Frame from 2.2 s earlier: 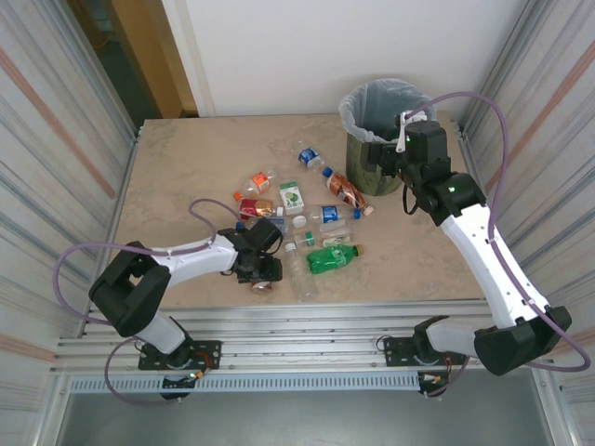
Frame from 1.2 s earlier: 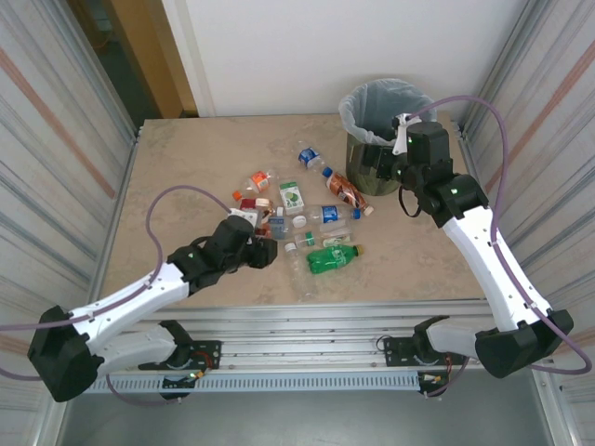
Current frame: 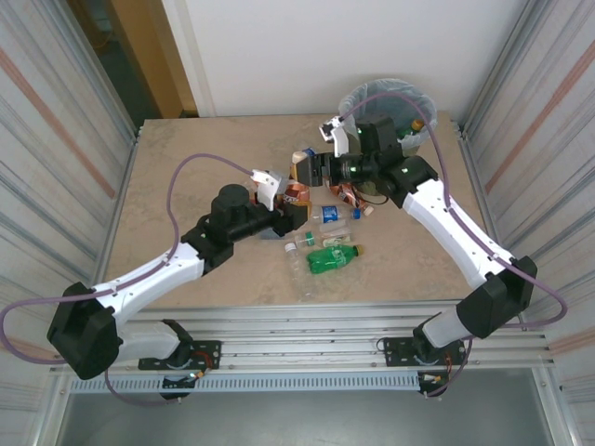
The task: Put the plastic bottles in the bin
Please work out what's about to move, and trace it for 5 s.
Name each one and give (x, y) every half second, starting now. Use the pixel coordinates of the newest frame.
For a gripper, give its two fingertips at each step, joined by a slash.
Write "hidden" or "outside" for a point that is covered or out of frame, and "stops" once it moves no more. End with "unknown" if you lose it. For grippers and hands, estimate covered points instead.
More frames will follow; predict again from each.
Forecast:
brown bottle with cream cap: (297, 185) (298, 186) (320, 167) (380, 108) (399, 92) hidden hidden hidden hidden hidden (388, 138)
robot's left gripper: (298, 195)/(310, 205) (300, 198)/(313, 208) (288, 189)/(311, 207) (277, 191)/(303, 207) (272, 191)/(299, 205) (270, 191)/(297, 204) (269, 193)/(297, 205) (269, 193)/(296, 205) (269, 193)/(296, 205) (260, 196)/(289, 203) (228, 209)/(259, 202)
robot's right gripper: (293, 172)/(308, 168) (291, 174)/(300, 171) (313, 149)/(324, 145) (393, 82)/(407, 82) (401, 65)/(414, 66) (390, 93)/(402, 94) (370, 107)/(383, 107) (362, 115)/(380, 115) (364, 108)/(379, 108) (361, 108)/(381, 108) (330, 195)/(355, 194)

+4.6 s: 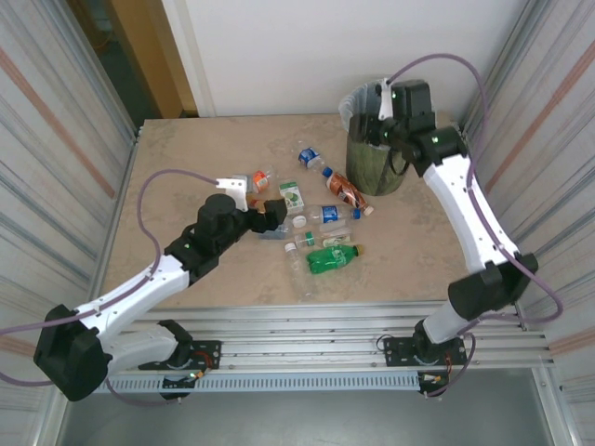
clear bottle with white cap: (299, 272) (299, 272) (299, 272) (299, 272) (298, 274) (298, 274) (297, 272) (323, 210) (348, 147) (372, 100) (383, 91)
robot's left gripper: (252, 196)/(282, 200) (222, 213)/(253, 204) (202, 234)/(229, 217) (201, 237)/(227, 219) (201, 238)/(227, 220) (202, 238)/(228, 220) (202, 238)/(228, 220) (202, 238)/(228, 220) (203, 236)/(228, 217) (204, 232)/(230, 215) (206, 230)/(233, 214)
robot's right gripper: (356, 124)/(378, 124) (320, 215)/(345, 212) (294, 270)/(320, 264) (292, 278)/(314, 272) (287, 280)/(309, 273) (287, 283)/(308, 276) (288, 281)/(305, 275) (289, 259)/(306, 253) (330, 172)/(349, 169) (364, 106)/(382, 106) (375, 98)/(391, 99)

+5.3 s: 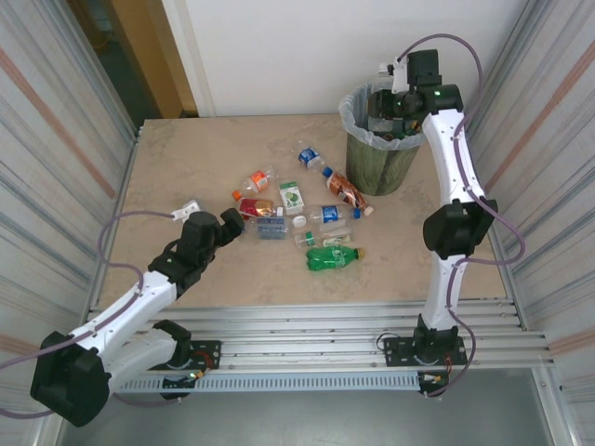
clear bottle with white cap: (381, 100) (378, 113) (377, 125) (377, 132) (377, 133) hidden hidden (377, 133) stops
robot's left gripper: (207, 230)/(234, 215) (208, 231)/(234, 215) (208, 230)/(234, 214) (208, 230)/(235, 214) (210, 230)/(237, 215) (211, 228)/(237, 213) (213, 228)/(239, 213) (219, 228)/(245, 214) stops
robot's right gripper: (373, 107)/(388, 108) (372, 120)/(387, 120) (368, 122)/(390, 121) (369, 117)/(388, 116) (371, 99)/(394, 97) (355, 115)/(381, 109) (333, 172)/(359, 160) (325, 241)/(349, 224) (320, 272)/(341, 247) (321, 274)/(339, 248) (319, 275)/(336, 252)

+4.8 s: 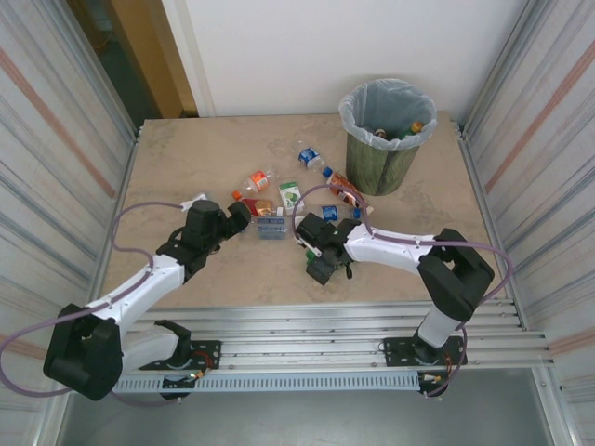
green bottle with yellow cap: (332, 257) (327, 258) (322, 259) (317, 260) (317, 260) (316, 263) (315, 271) (329, 237) (354, 175) (379, 114) (390, 98)
robot's right gripper: (320, 271)/(338, 248) (319, 275)/(334, 255) (311, 270)/(321, 258) (305, 270)/(322, 250) (304, 266)/(323, 245) (302, 272)/(321, 252) (303, 275)/(316, 260) (297, 253)/(311, 237) (331, 150)/(353, 140) (375, 85)/(400, 80) (381, 90)/(402, 86)

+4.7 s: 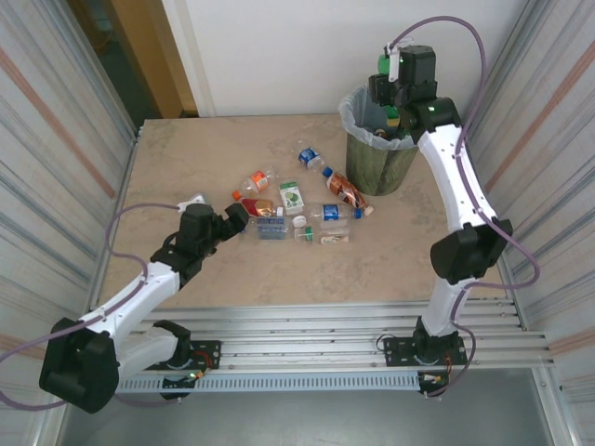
green bottle with yellow cap: (389, 89) (392, 103) (395, 117) (396, 124) (395, 126) (395, 127) (402, 130) (405, 131) (405, 131) (405, 131) hidden
robot's left gripper: (216, 225)/(241, 210) (220, 224)/(245, 210) (220, 222)/(245, 208) (220, 222)/(245, 208) (224, 222)/(249, 208) (225, 224)/(250, 210) (228, 218)/(254, 203) (236, 233)/(259, 212) (243, 237)/(265, 215) (246, 237)/(266, 218) (240, 243)/(263, 224)
robot's right gripper: (380, 80)/(403, 76) (387, 94)/(408, 90) (391, 103)/(420, 100) (399, 92)/(417, 91) (394, 101)/(405, 100) (392, 106)/(404, 106) (385, 97)/(410, 98) (392, 106)/(426, 109) (393, 132)/(429, 135) (380, 141)/(417, 141) (372, 147)/(409, 146)

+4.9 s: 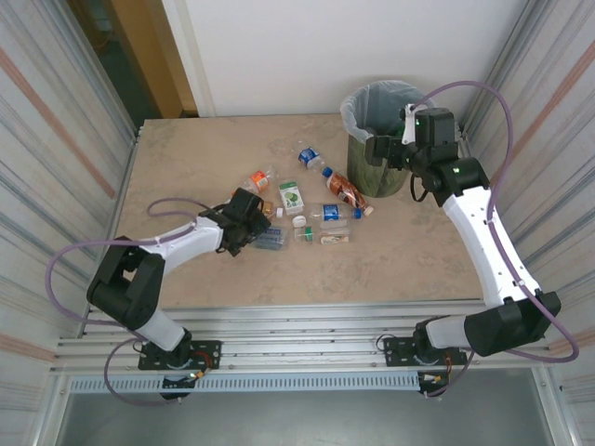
square bluish bottle with blue cap: (262, 236) (263, 238) (262, 240) (255, 246) (266, 220) (284, 206) (290, 203) (291, 201) (311, 167) (371, 103) (391, 84)
robot's left gripper: (241, 242)/(262, 224) (244, 244)/(268, 224) (250, 244)/(268, 229) (247, 244)/(261, 235) (262, 210)/(276, 211) (282, 194)/(294, 202) (288, 193)/(299, 202) (286, 189)/(303, 204) (270, 181)/(295, 201) (257, 188)/(285, 204) (252, 190)/(280, 203)
robot's right gripper: (374, 145)/(410, 145) (369, 154)/(405, 154) (369, 162)/(405, 164) (368, 169)/(404, 171) (356, 169)/(388, 171) (300, 173)/(324, 170) (278, 176)/(296, 172) (282, 182)/(292, 179) (307, 146)/(319, 142) (387, 77)/(400, 76) (395, 71)/(407, 71)

